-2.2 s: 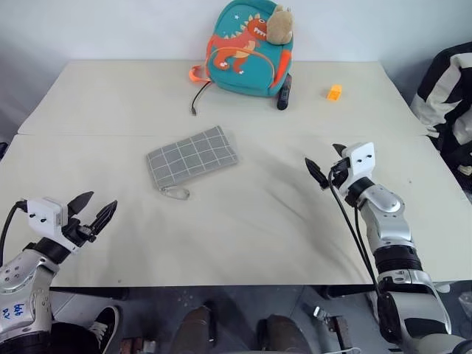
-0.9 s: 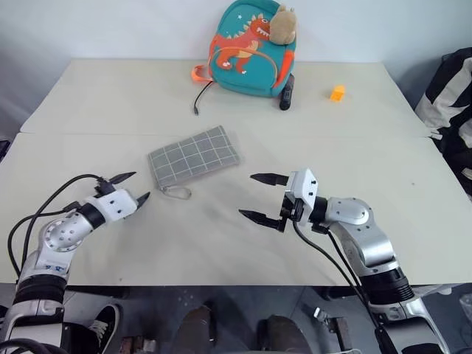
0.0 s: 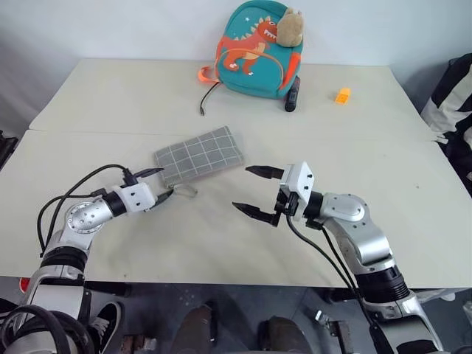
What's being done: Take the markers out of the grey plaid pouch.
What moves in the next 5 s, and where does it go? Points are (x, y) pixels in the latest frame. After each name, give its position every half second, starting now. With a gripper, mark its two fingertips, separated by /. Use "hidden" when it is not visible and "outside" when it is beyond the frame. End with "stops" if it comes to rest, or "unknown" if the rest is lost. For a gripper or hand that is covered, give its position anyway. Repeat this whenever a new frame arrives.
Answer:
grey plaid pouch: (199, 156) (200, 157) (206, 161) (219, 170) (223, 177) (227, 174) (221, 175) (212, 178) (212, 183) (215, 186) (229, 181)
left gripper: (164, 168)/(175, 189) (171, 172)/(177, 188) (177, 180)/(180, 185) (182, 179)/(186, 183) (183, 171)/(185, 174) (188, 170)/(190, 173) (184, 169)/(191, 178) (178, 171)/(190, 185) (181, 179)/(187, 186) (186, 184)/(189, 186) (203, 188)/(206, 191)
right gripper: (232, 203)/(245, 169) (235, 200)/(249, 166) (237, 197)/(251, 164) (234, 191)/(249, 155) (230, 187)/(243, 147) (241, 200)/(247, 170) (244, 187)/(246, 173) (242, 180)/(243, 173) (240, 181)/(242, 175) (235, 182)/(240, 168) (216, 183)/(227, 166)

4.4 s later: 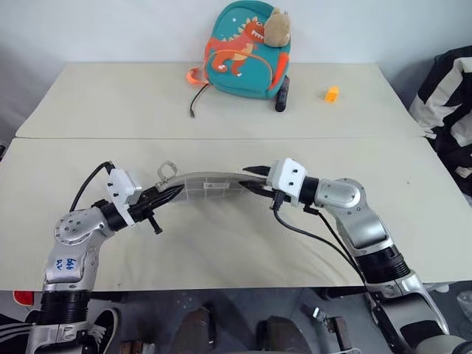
grey plaid pouch: (212, 187) (226, 182) (237, 178) (236, 179) (231, 176) (222, 169) (219, 175) (224, 180) (228, 180) (234, 181) (246, 184)
left gripper: (182, 183)/(185, 185) (199, 187)/(202, 190) (213, 190)/(216, 193) (213, 191)/(216, 194) (205, 187)/(208, 191) (191, 181)/(195, 185) (188, 182)/(192, 185) (193, 183)/(197, 185) (198, 185)/(202, 187) (204, 189)/(207, 192) (220, 196)/(224, 200)
right gripper: (238, 182)/(243, 169) (220, 183)/(230, 167) (205, 184)/(219, 167) (207, 190)/(220, 177) (227, 176)/(232, 171) (255, 156)/(259, 152) (265, 149)/(271, 143) (255, 147)/(260, 141) (240, 160)/(242, 156) (227, 180)/(228, 177) (230, 189)/(231, 184)

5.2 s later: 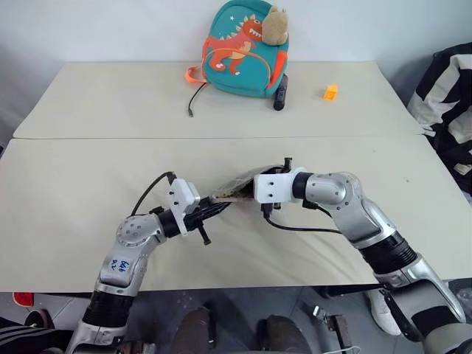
grey plaid pouch: (251, 184) (246, 183) (242, 180) (236, 181) (233, 185) (237, 187) (244, 187) (246, 187) (253, 182) (260, 181) (260, 179)
left gripper: (228, 198)/(232, 202) (227, 200)/(231, 204) (216, 190)/(220, 194) (211, 194)/(215, 198) (207, 198)/(211, 200) (216, 201)/(219, 204) (225, 205)/(228, 209) (226, 206)/(229, 210) (230, 199)/(233, 202) (236, 190)/(239, 193) (235, 188)/(239, 191)
right gripper: (229, 192)/(230, 186) (226, 193)/(228, 184) (227, 187)/(229, 177) (228, 187)/(229, 176) (223, 190)/(224, 180) (219, 194)/(221, 186) (219, 198)/(221, 188) (219, 199)/(223, 187) (226, 194)/(230, 180) (233, 192)/(236, 177) (234, 191)/(237, 177)

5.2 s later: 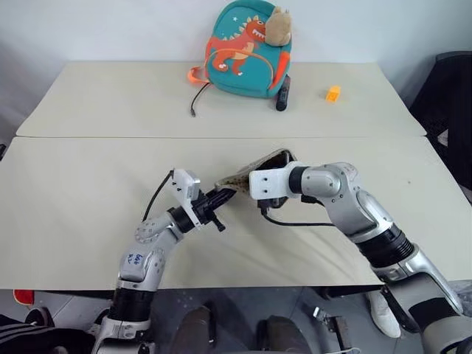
grey plaid pouch: (260, 178) (246, 191) (245, 184) (248, 182) (245, 180) (237, 176) (226, 173) (228, 173) (229, 173) (233, 174) (241, 177)
black marker with red cap: hidden hidden hidden (257, 182) (259, 172) (286, 158) (325, 170) (326, 189) (321, 193) stops
left gripper: (233, 188)/(237, 191) (226, 199)/(230, 207) (222, 187)/(226, 192) (221, 185)/(225, 188) (217, 181)/(221, 184) (207, 179)/(211, 181) (195, 178)/(198, 180) (197, 179)/(200, 181) (198, 179)/(201, 182) (203, 181)/(207, 184) (214, 185)/(218, 189)
right gripper: (233, 190)/(237, 176) (232, 195)/(235, 187) (237, 190)/(240, 182) (243, 184)/(246, 176) (243, 173)/(250, 162) (268, 160)/(278, 147) (311, 170)/(320, 162) (314, 184)/(323, 180) (291, 175)/(309, 160) (255, 169)/(266, 138) (240, 180)/(246, 161)

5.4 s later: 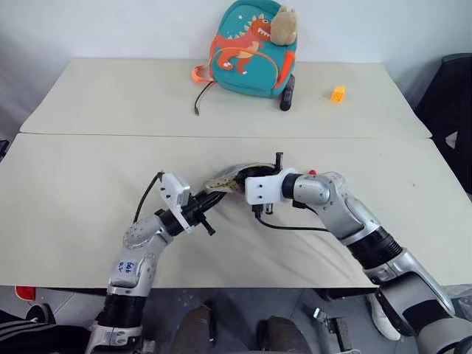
grey plaid pouch: (247, 180) (240, 179) (235, 178) (232, 182) (231, 186) (230, 187) (230, 185) (229, 174) (229, 173) (228, 173) (225, 170)
green highlighter: hidden hidden hidden hidden hidden hidden hidden (239, 178) (263, 136) (350, 186) (343, 195)
left gripper: (223, 189)/(227, 192) (222, 191)/(225, 194) (216, 192)/(220, 195) (214, 198)/(217, 201) (219, 206)/(222, 209) (218, 207)/(222, 210) (214, 200)/(218, 203) (206, 187)/(210, 190) (201, 187)/(204, 190) (201, 187)/(205, 190) (198, 185)/(201, 187)
right gripper: (229, 188)/(230, 178) (224, 189)/(226, 179) (221, 189)/(224, 176) (214, 191)/(217, 179) (209, 196)/(212, 185) (209, 195)/(211, 189) (221, 190)/(222, 184) (239, 184)/(243, 173) (264, 146)/(271, 136) (347, 190)/(354, 183) (335, 174)/(352, 161)

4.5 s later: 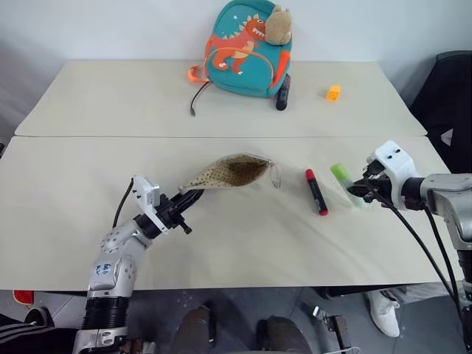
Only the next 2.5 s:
grey plaid pouch: (228, 173) (225, 170) (196, 162) (161, 158) (145, 166) (139, 167)
green highlighter: (350, 186) (343, 195) (341, 200) hidden hidden hidden
left gripper: (201, 187)/(205, 190) (198, 185)/(201, 187) (171, 176)/(175, 178) (138, 172)/(142, 173) (119, 179)/(126, 180) (104, 192)/(124, 196)
right gripper: (347, 190)/(354, 183) (335, 174)/(352, 161) (299, 172)/(317, 156) (273, 181)/(289, 164) (271, 184)/(286, 167) (275, 184)/(289, 167)

